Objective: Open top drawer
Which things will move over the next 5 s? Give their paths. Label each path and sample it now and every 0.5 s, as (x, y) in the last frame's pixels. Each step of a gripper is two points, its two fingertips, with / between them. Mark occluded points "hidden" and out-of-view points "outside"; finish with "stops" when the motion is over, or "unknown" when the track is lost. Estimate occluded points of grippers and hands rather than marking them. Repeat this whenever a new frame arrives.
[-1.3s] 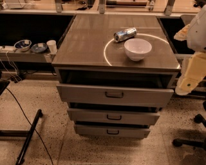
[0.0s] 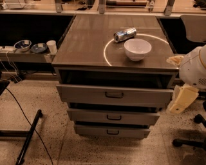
grey top drawer: (115, 90) (115, 90) (115, 90) (115, 90) (115, 90) (115, 91) (115, 95) (114, 107) (115, 112) stops
robot gripper: (167, 61)/(169, 112) (163, 71)/(165, 117) (158, 81)/(161, 122) (150, 81)/(155, 118) (143, 81)/(149, 113) (143, 87)/(147, 110) (145, 95)/(147, 108) (148, 105)/(152, 117) (141, 99)/(154, 124) (131, 98)/(138, 116) (126, 102)/(128, 106)

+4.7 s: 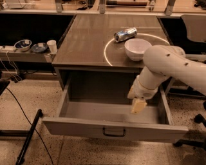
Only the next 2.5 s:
grey top drawer: (115, 112) (115, 112) (115, 113) (114, 115) (114, 118) (115, 119)
robot gripper: (128, 97)/(132, 113) (125, 104)/(126, 108) (125, 114)/(126, 117) (125, 122)/(127, 126) (128, 122)/(129, 126) (130, 121)/(132, 124)

